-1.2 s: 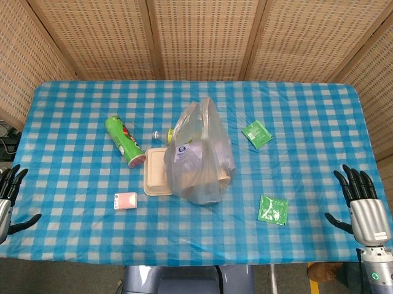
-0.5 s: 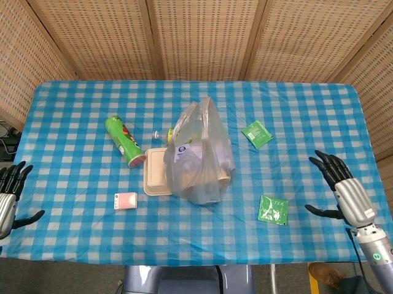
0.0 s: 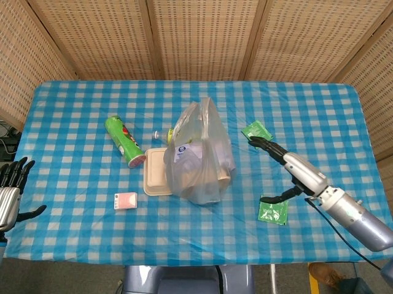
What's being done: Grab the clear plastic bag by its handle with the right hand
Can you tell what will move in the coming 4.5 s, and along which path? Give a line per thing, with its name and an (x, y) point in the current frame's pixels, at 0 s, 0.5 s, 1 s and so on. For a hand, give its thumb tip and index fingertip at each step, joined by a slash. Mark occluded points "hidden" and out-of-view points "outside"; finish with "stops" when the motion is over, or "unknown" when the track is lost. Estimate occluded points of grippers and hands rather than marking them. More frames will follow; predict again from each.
clear plastic bag with items: (200, 157) (200, 157) (197, 157) (190, 159) (189, 159) (188, 158) (186, 158) (187, 159) (192, 159) (196, 160)
left robot hand: (45, 206)/(34, 161) (44, 203)/(32, 158) (43, 201)/(31, 156) (42, 200)/(28, 156) stops
right robot hand: (260, 199)/(249, 142) (219, 192)/(203, 137) (185, 181)/(170, 125) (161, 177)/(149, 128) (154, 178)/(141, 132) (145, 172)/(134, 127) (134, 170)/(124, 128) (132, 168)/(126, 136) (142, 162)/(150, 149) (167, 145)/(163, 140)

